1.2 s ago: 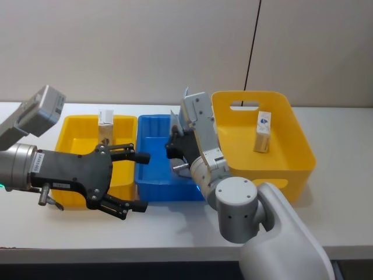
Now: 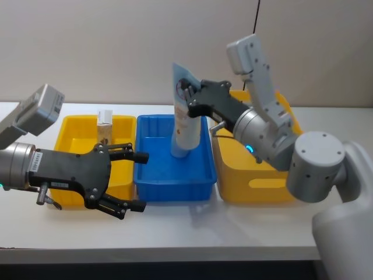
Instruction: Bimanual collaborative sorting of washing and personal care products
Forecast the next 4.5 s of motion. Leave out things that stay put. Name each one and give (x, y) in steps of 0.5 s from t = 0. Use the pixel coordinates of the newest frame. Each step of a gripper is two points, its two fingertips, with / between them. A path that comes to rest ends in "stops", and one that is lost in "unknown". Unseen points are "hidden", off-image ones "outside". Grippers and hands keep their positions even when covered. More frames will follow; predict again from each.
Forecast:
light blue and white refill pouch: (187, 109) (211, 87) (237, 82) (255, 95) (264, 115) (266, 134) (263, 148) (251, 153) (250, 155) (255, 156)
robot's right gripper: (185, 79)/(186, 78) (210, 57)/(211, 56) (237, 55)/(239, 54) (254, 68)/(256, 67) (262, 89)/(263, 89) (262, 105)/(263, 105) (258, 112)/(269, 108) (249, 107)/(276, 101) (242, 81)/(278, 75) (237, 57)/(274, 53)

